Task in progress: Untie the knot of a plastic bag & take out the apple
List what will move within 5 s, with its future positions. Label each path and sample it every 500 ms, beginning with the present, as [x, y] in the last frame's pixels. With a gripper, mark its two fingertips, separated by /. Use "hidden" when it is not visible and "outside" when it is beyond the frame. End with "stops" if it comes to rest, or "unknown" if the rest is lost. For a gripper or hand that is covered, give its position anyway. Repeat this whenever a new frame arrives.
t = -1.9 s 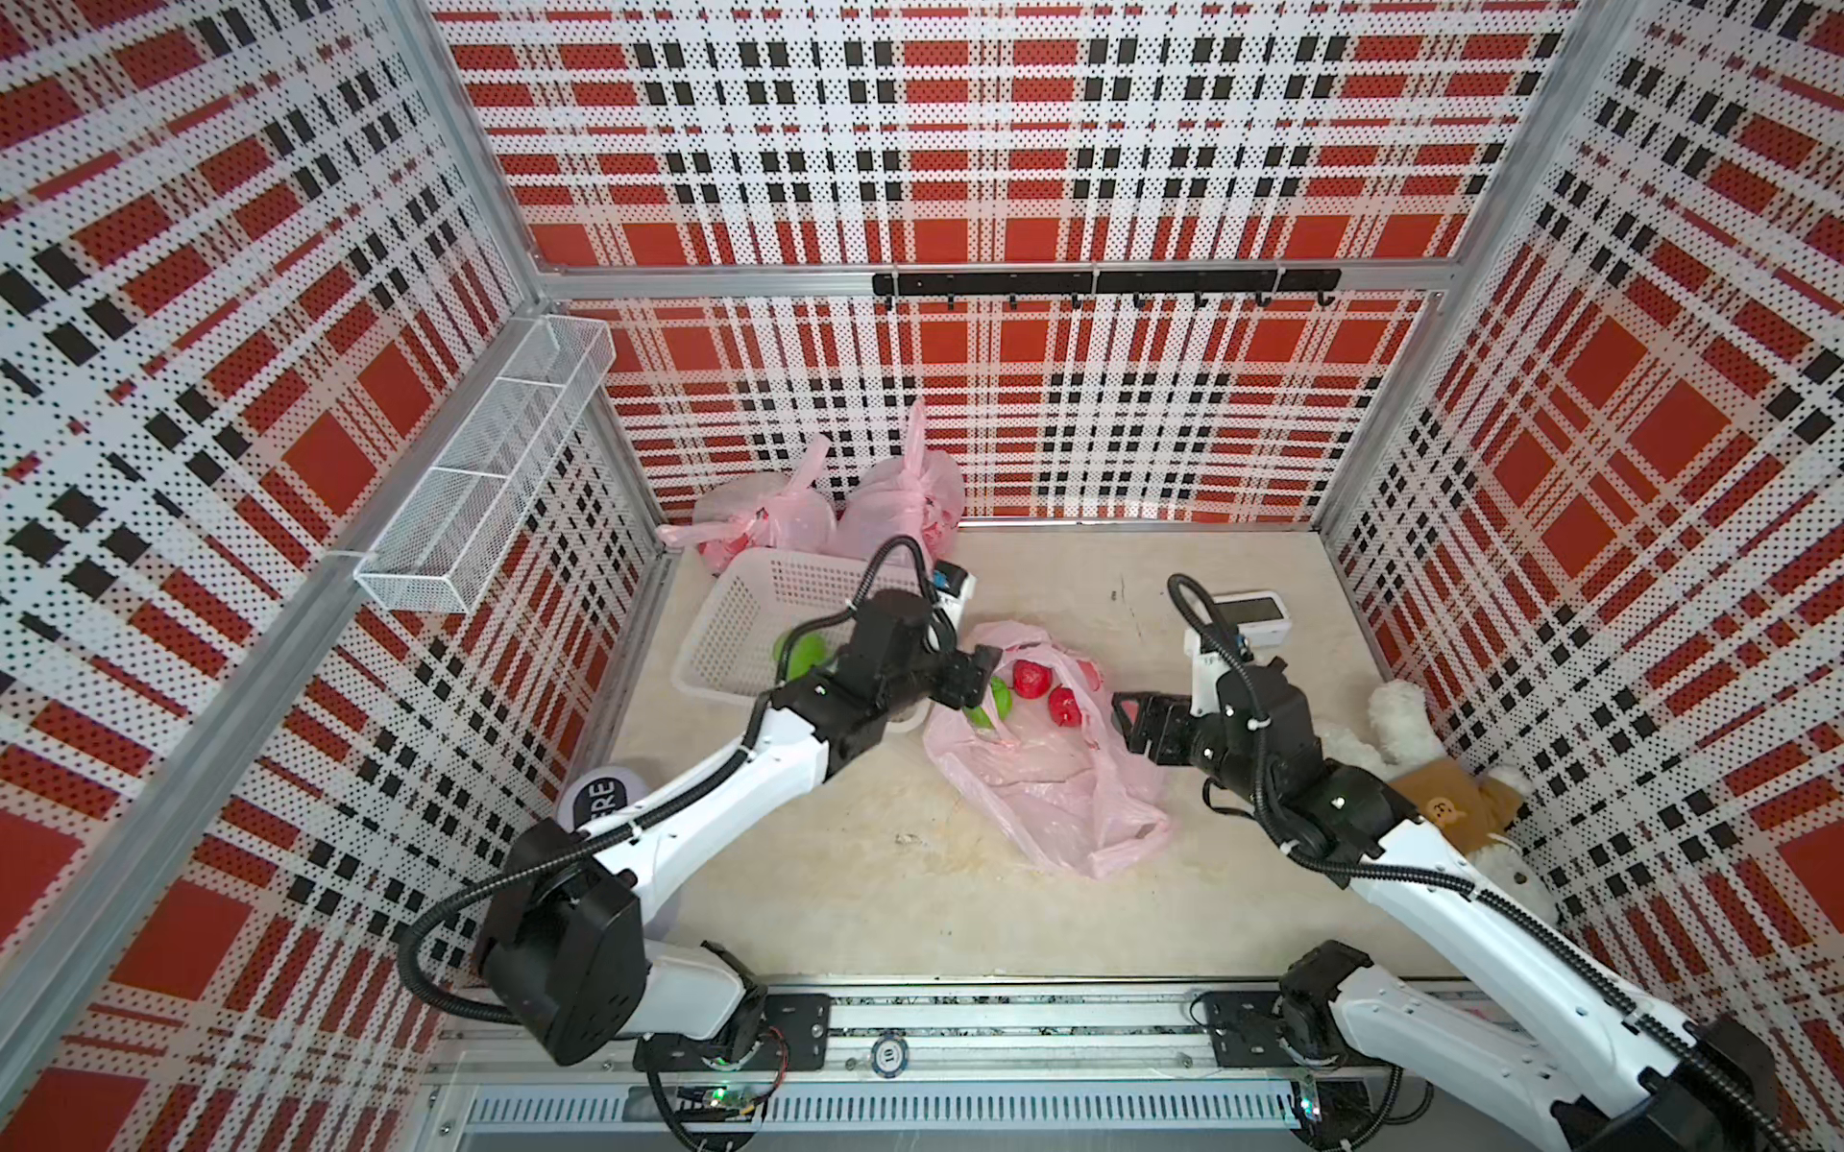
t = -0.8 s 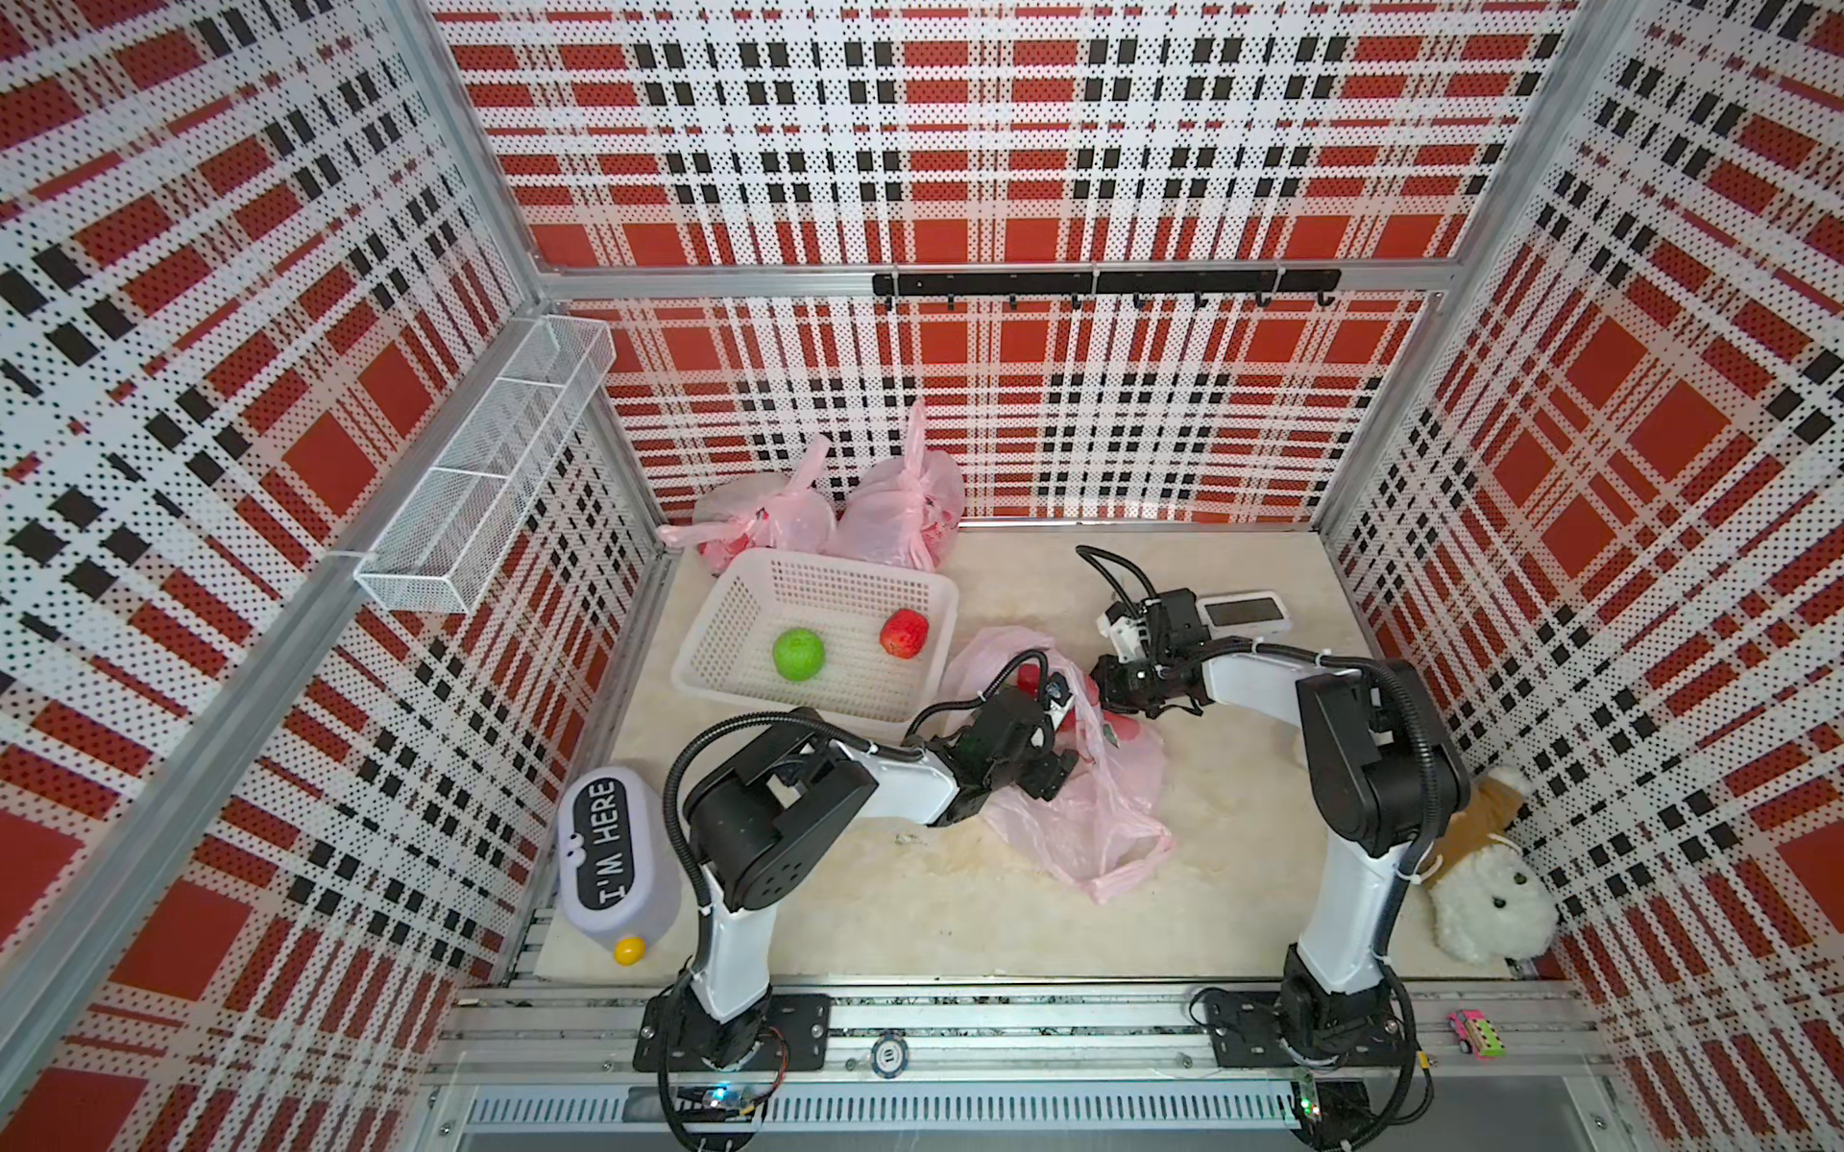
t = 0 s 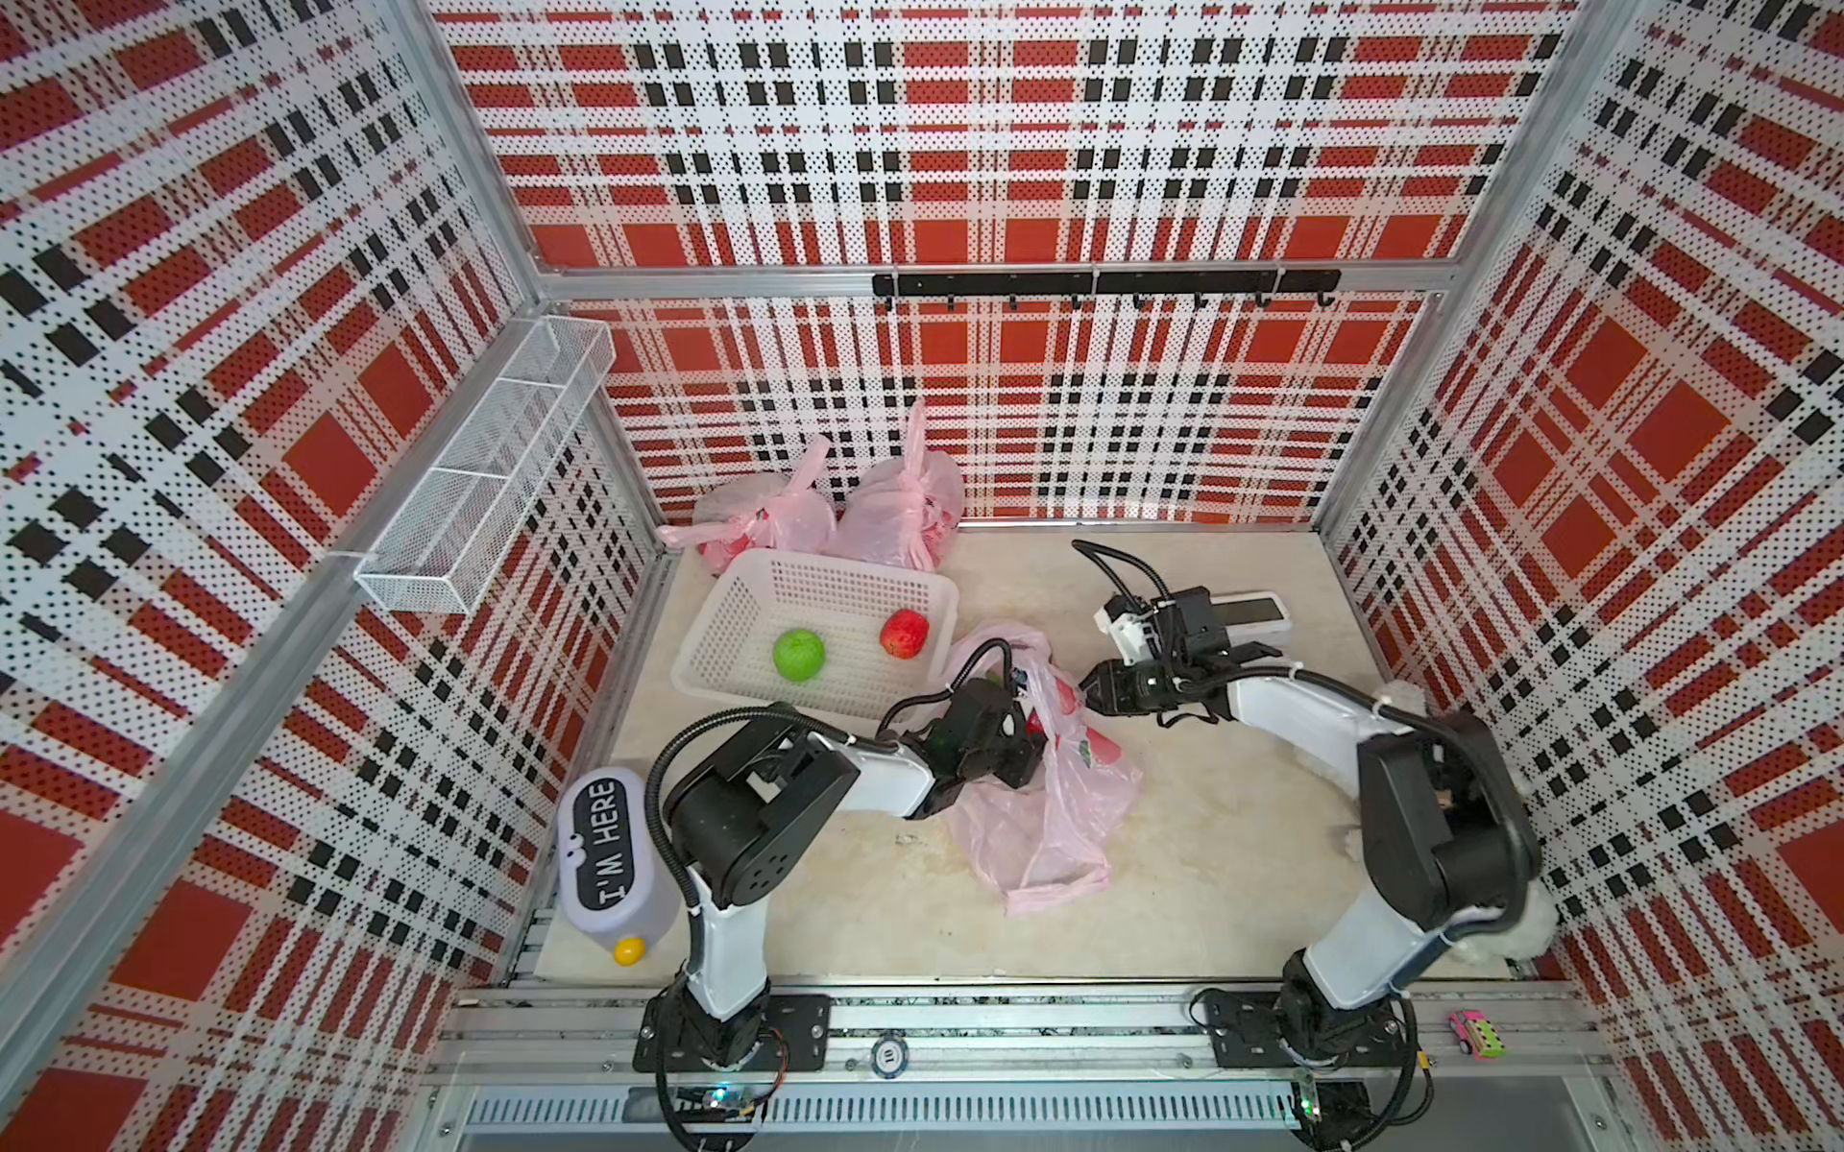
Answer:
red apple: [1032, 723] [1032, 725] [1027, 723] [1019, 718] [928, 623] [855, 581] [874, 653] hidden hidden hidden hidden
green apple: hidden hidden hidden hidden hidden [982, 697] [982, 697] [982, 697] [985, 694] [999, 717] [1051, 773]
red apple: hidden hidden [1023, 677] [1023, 677] [1023, 677] [1023, 677] [1023, 677] [1023, 677] [1023, 677] [1034, 690] [1074, 754]
robot's left gripper: [1023, 723]/[1052, 744] [1022, 734]/[1052, 752] [1015, 728]/[1044, 747] [1003, 727]/[1032, 750] [948, 638]/[981, 659] [833, 600]/[868, 601] [822, 635]/[869, 631] [899, 631]/[948, 649] [918, 683]/[971, 714] [1004, 672]/[1006, 674] [983, 685]/[985, 687]
robot's right gripper: [1071, 697]/[1084, 697] [1089, 725]/[1118, 720] [1083, 801]/[1113, 802] [1101, 770]/[1131, 776] [1113, 742]/[1146, 746] [1110, 746]/[1147, 750] [1082, 764]/[1119, 764] [1081, 683]/[1132, 679] [1033, 704]/[1089, 690] [1095, 780]/[1111, 776] [1127, 777]/[1128, 777]

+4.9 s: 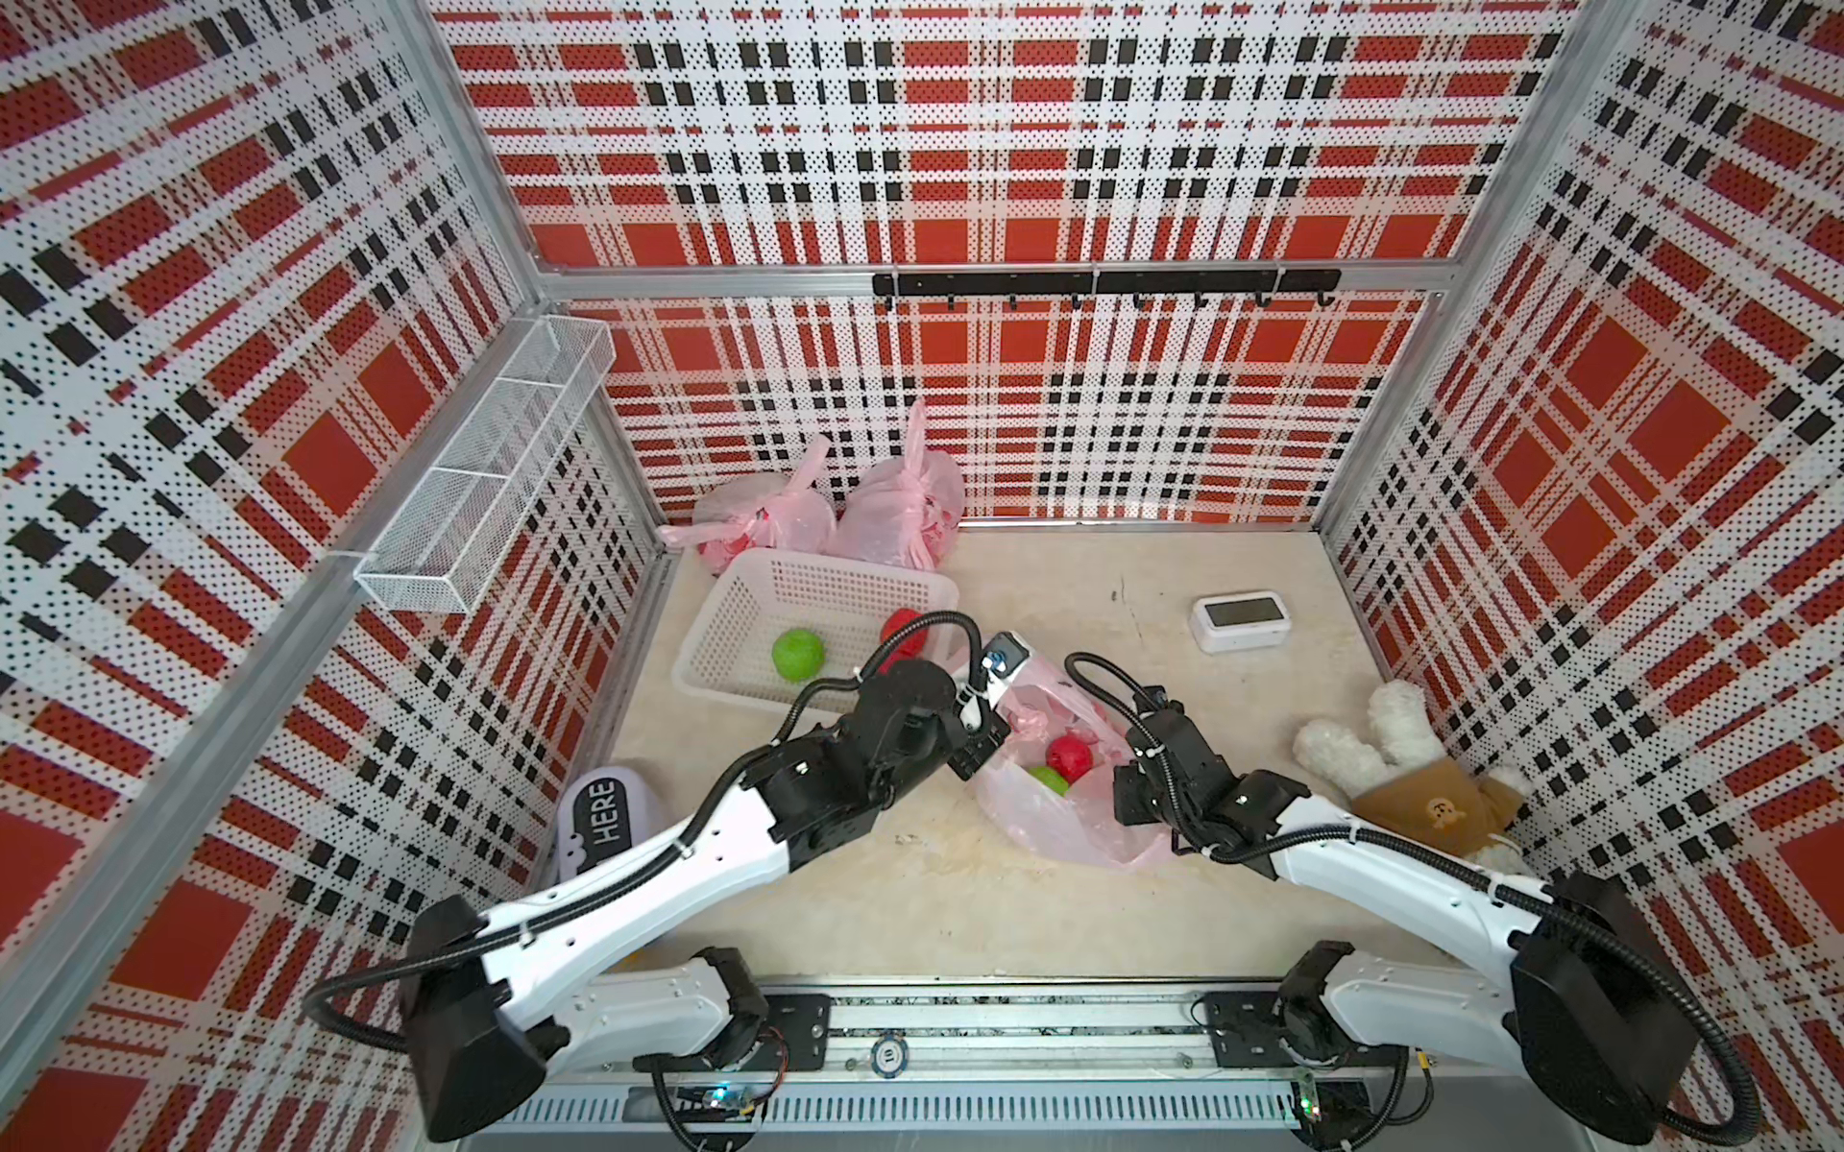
green apple: [1052, 775] [1049, 766] [1057, 763] hidden hidden hidden hidden [1039, 749] [1038, 719] [929, 642] hidden
red apple: [1069, 755] [1092, 752] [1089, 749] [1095, 752] [1097, 750] [1093, 749] [1090, 743] stops
robot's left gripper: [1000, 682]/[1002, 684] [964, 689]/[996, 717] [1042, 749]/[1058, 770] [1046, 739]/[1078, 765] [1048, 740]/[1090, 768] [1037, 733]/[1073, 756] [1031, 730]/[1064, 755] [1028, 751]/[1057, 778] [1034, 708]/[1063, 741] [930, 623]/[966, 647] [837, 653]/[876, 650]

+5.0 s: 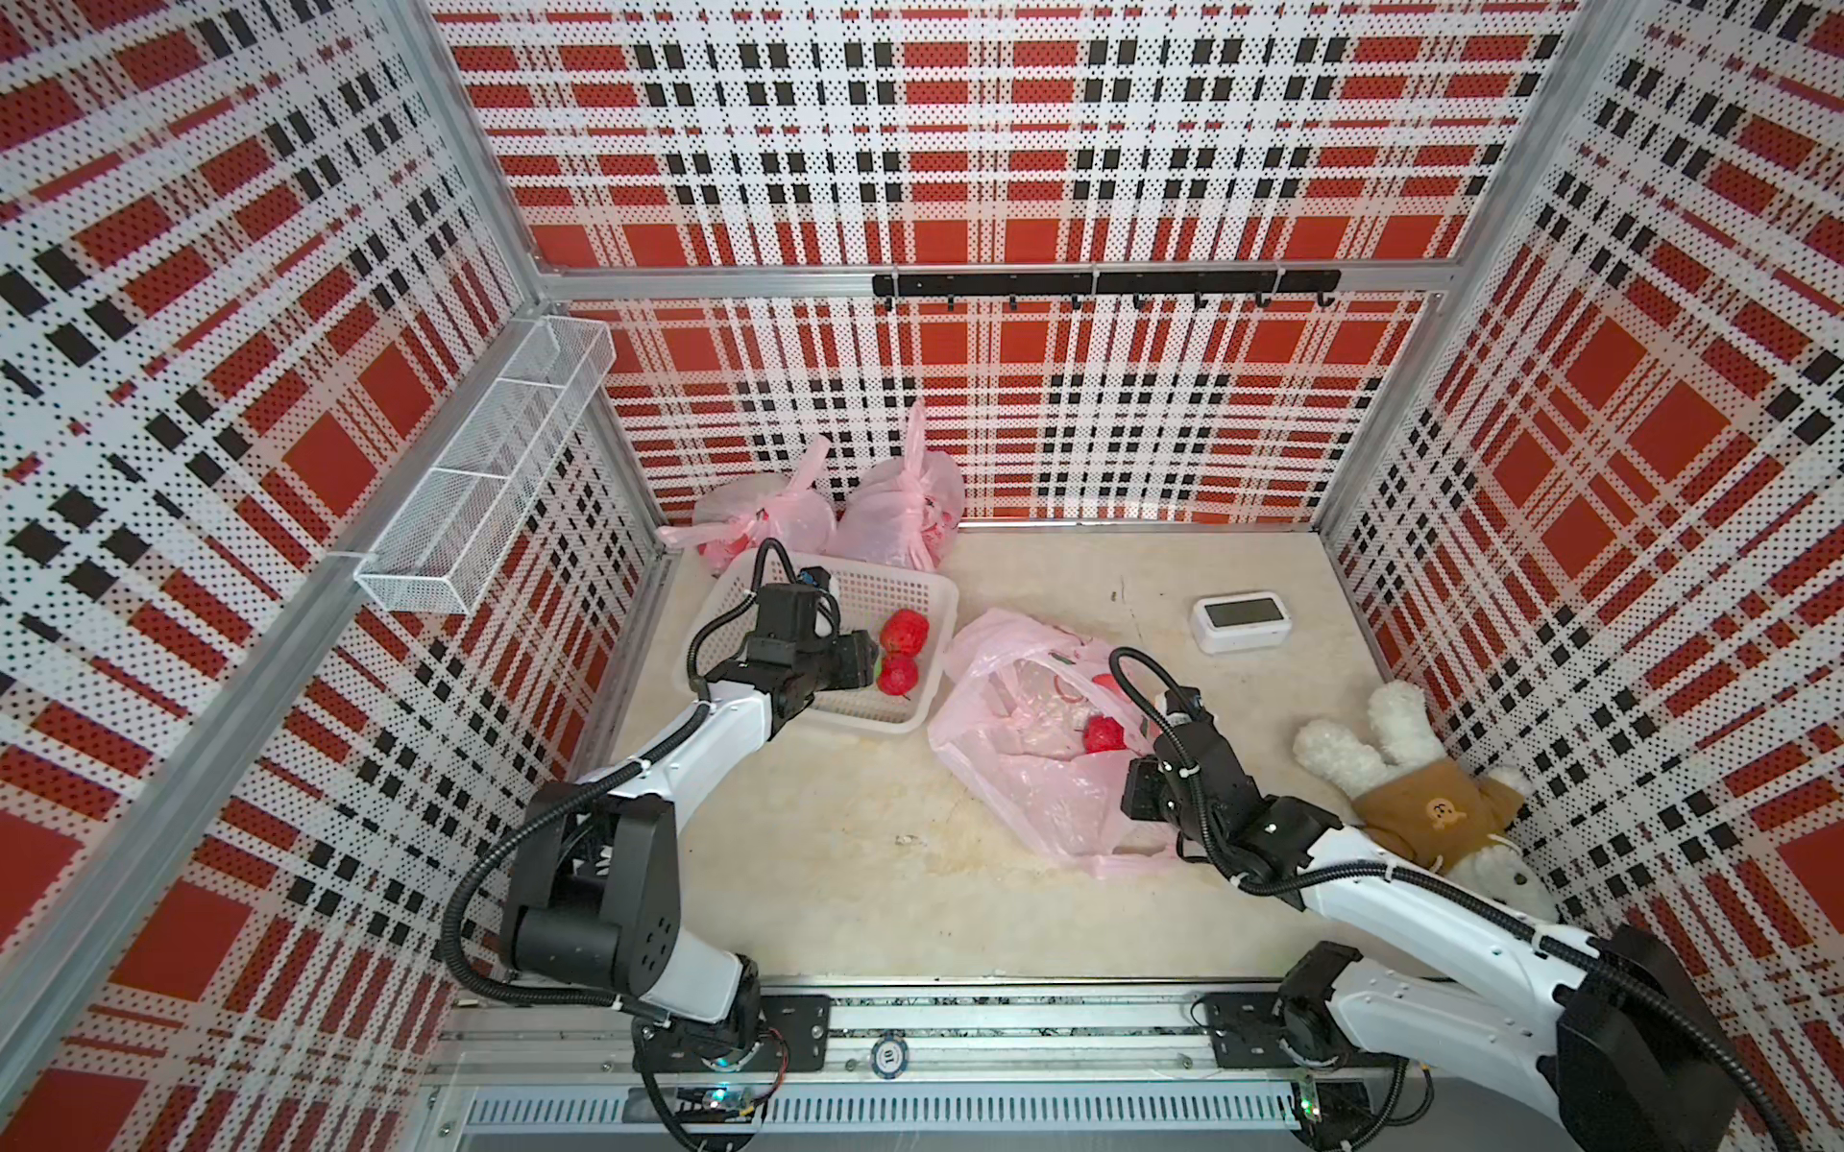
pink plastic bag: [1046, 740] [1046, 740] [1057, 745] [1062, 744] [1069, 739] [1089, 734] [1080, 726] [1072, 732] [1074, 732] [1078, 730] [1075, 691]
robot's left gripper: [837, 653]/[876, 650] [820, 636]/[869, 631] [963, 647]/[1011, 683] [1067, 754]/[1101, 790] [1081, 718]/[1124, 749] [1109, 722]/[1151, 753] [1074, 720]/[1107, 743] [1049, 705]/[1084, 727] [1074, 706]/[1111, 729] [1069, 716]/[1100, 736] [1074, 718]/[1104, 743]

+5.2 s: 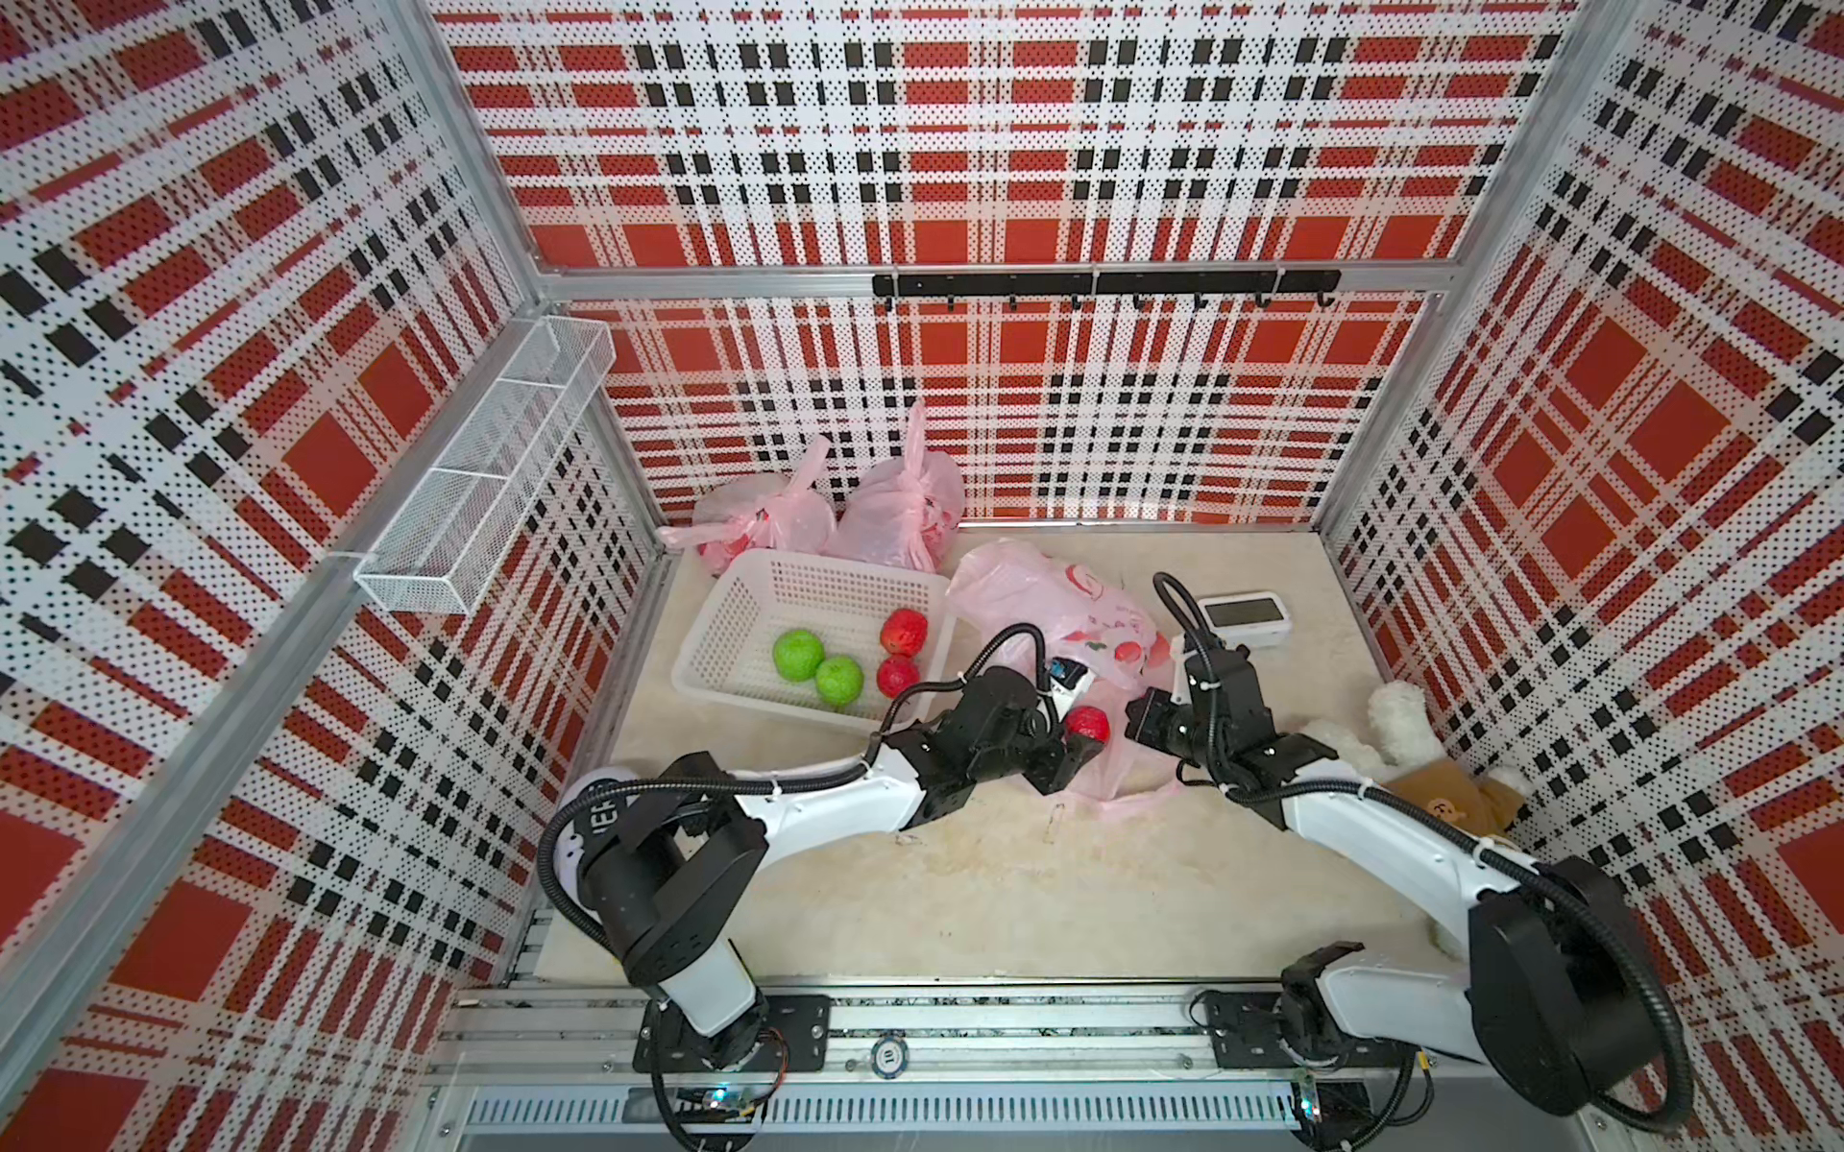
pink plastic bag: [1072, 665] [1082, 617] [1093, 569] [1103, 521] stops
pink plastic bag: [902, 504] [902, 504] [902, 504] [902, 504] [902, 504] [902, 504] [902, 504] [902, 504] [908, 495] [928, 475] [1103, 605]
red apple: [1086, 726] [1038, 693] [990, 660] [942, 628] [849, 628] [835, 676] [860, 695] stops
robot's left gripper: [1070, 719]/[1100, 746] [1057, 734]/[1083, 760] [1040, 668]/[1070, 696] [927, 626]/[961, 643] [813, 630]/[851, 630] [792, 631]/[844, 626] [842, 524]/[897, 529] [880, 533]/[931, 543] [909, 497]/[911, 498] [924, 400]/[927, 400] [1084, 512]/[1085, 513]
robot's right gripper: [1126, 709]/[1126, 709] [1114, 667]/[1115, 668] [1154, 542]/[1155, 542] [1177, 505]/[1181, 507] [1177, 502]/[1210, 518] [1173, 524]/[1209, 537] [1132, 575]/[1169, 583] [1124, 649]/[1161, 657] [1126, 656]/[1163, 664] [1157, 665]/[1195, 673] [1199, 683]/[1243, 694]

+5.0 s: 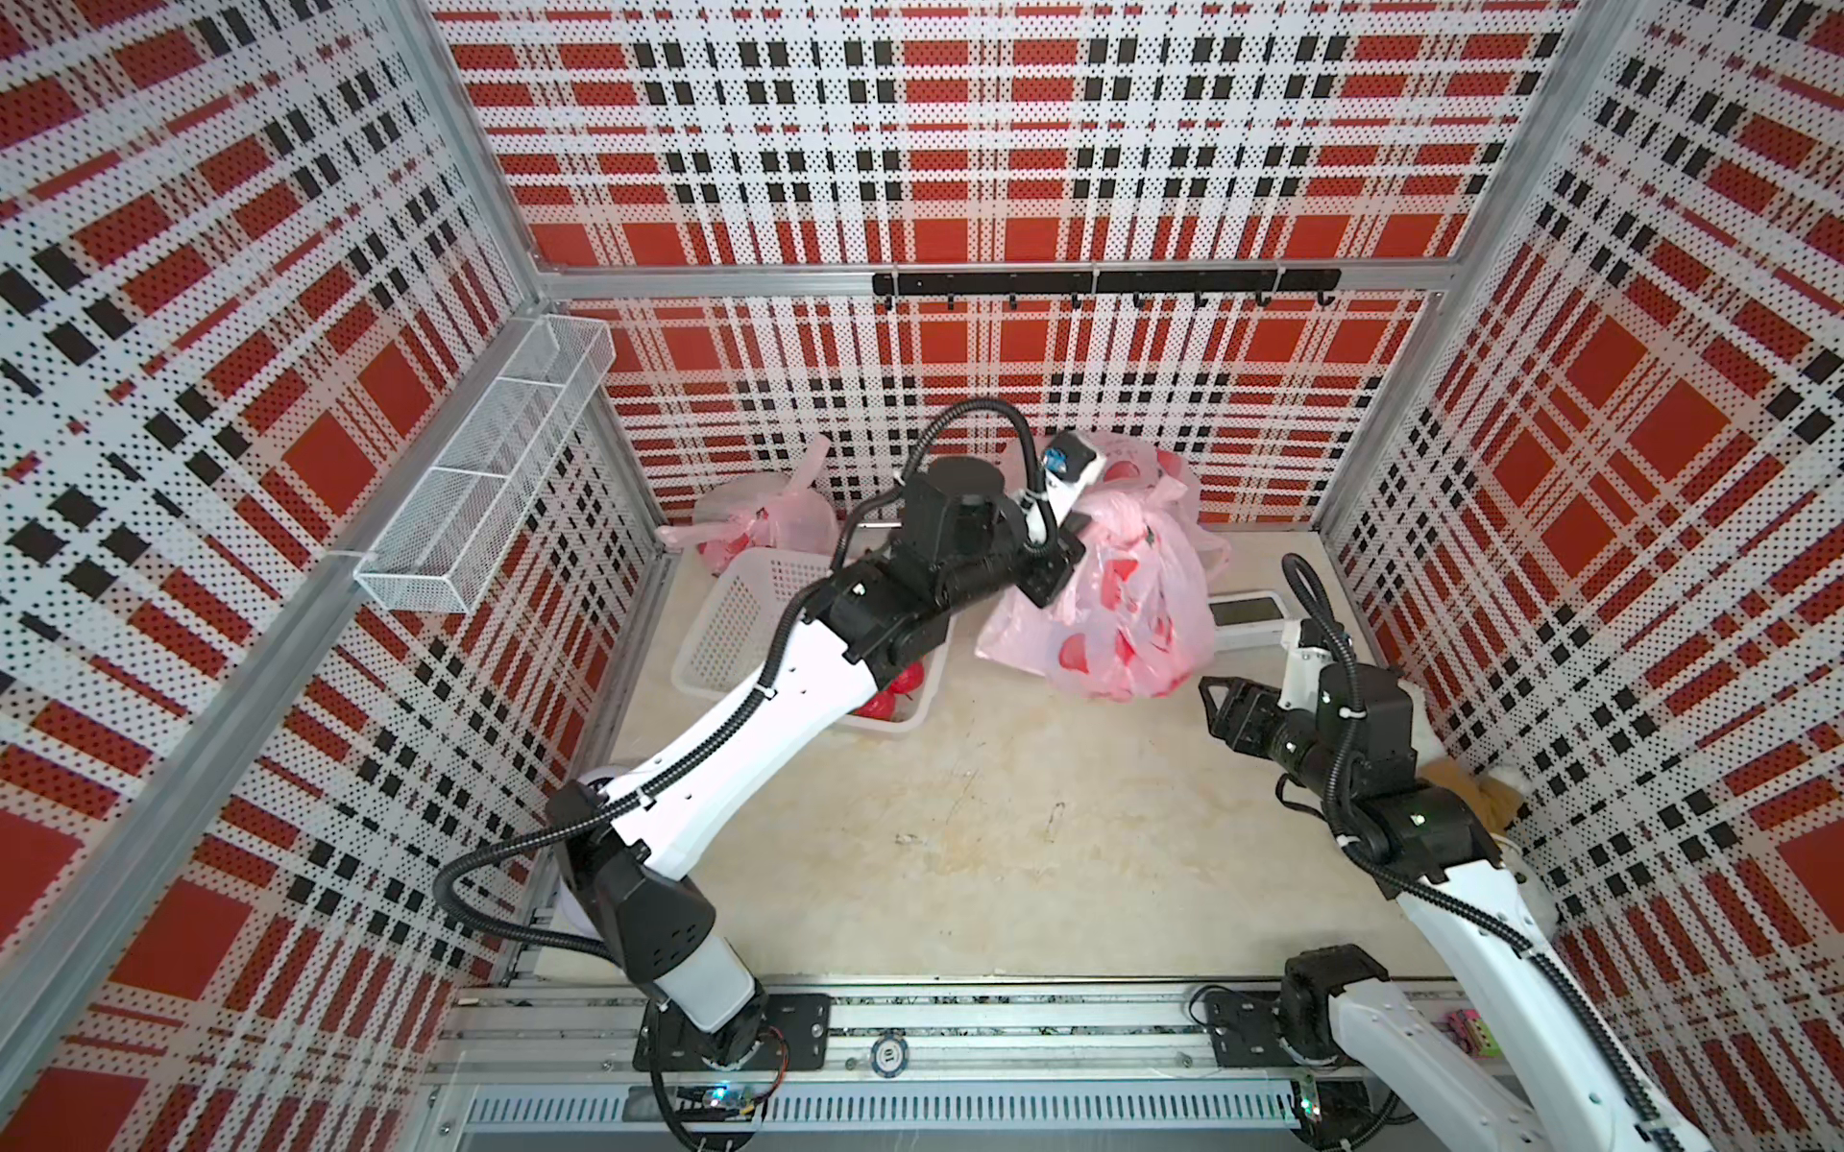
pink plastic bag: [1103, 605] [1135, 744] [1140, 772] [1118, 763] [1092, 752] [1092, 757] [1083, 760] [1095, 768] [1106, 775] [1124, 720] [1098, 734]
robot's left gripper: [1083, 511]/[1085, 513] [1027, 658]/[1063, 684] [1113, 692]/[1145, 725] [1128, 729]/[1129, 730] [1037, 707]/[1038, 707] [1046, 716]/[1047, 717] [1022, 707]/[1023, 708] [996, 702]/[997, 702] [1010, 750]/[1011, 751] [1066, 766]/[1067, 768] [1021, 738]/[1049, 758]
robot's right gripper: [1199, 683]/[1243, 694] [1195, 719]/[1239, 732] [1183, 728]/[1232, 738] [1166, 730]/[1188, 734] [1202, 716]/[1203, 717] [1104, 699]/[1154, 684] [1085, 693]/[1086, 693] [1176, 656]/[1176, 656] [1205, 716]/[1206, 716] [1179, 598]/[1180, 598] [1166, 658]/[1204, 667]

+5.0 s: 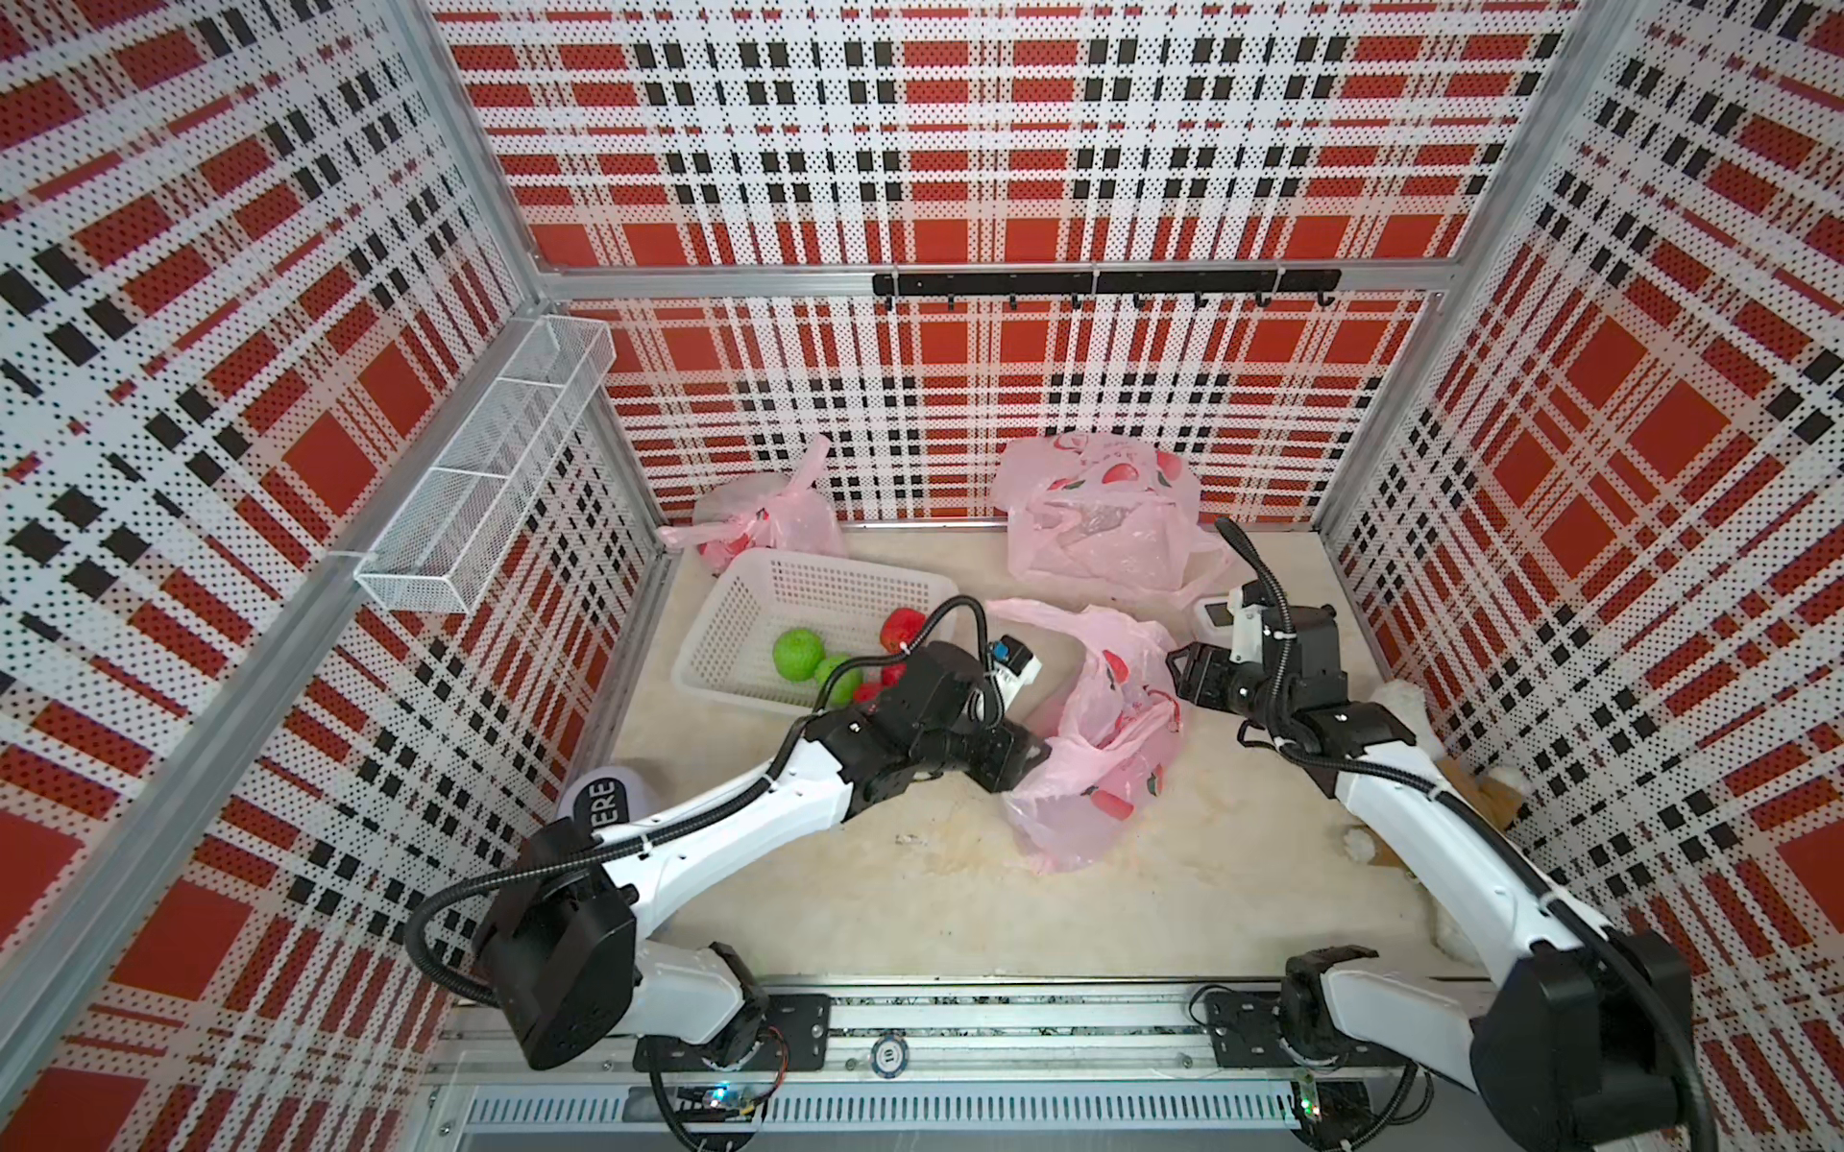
pink plastic bag: [1098, 734] [1083, 741] [1067, 760] [1059, 776] [1069, 768] [1087, 757] [1090, 766] [1090, 764] [1081, 767] [1080, 767] [1069, 757]
robot's left gripper: [1021, 739]/[1049, 758] [1069, 719]/[1099, 742] [1043, 818]/[1069, 840] [1019, 751]/[1051, 769] [1057, 761]/[1071, 768] [1021, 722]/[1023, 723] [979, 768]/[1005, 777] [1032, 714]/[1052, 730] [1040, 813]/[1063, 834] [1028, 847]/[1050, 867] [1048, 741]/[1068, 752]
robot's right gripper: [1166, 658]/[1204, 667] [1114, 721]/[1153, 725] [1074, 739]/[1125, 744] [1074, 737]/[1106, 738] [1087, 738]/[1088, 738] [1168, 711]/[1169, 711] [1161, 771]/[1183, 776] [1123, 761]/[1161, 766] [1073, 728]/[1112, 741] [1064, 727]/[1106, 741] [1063, 761]/[1113, 764]

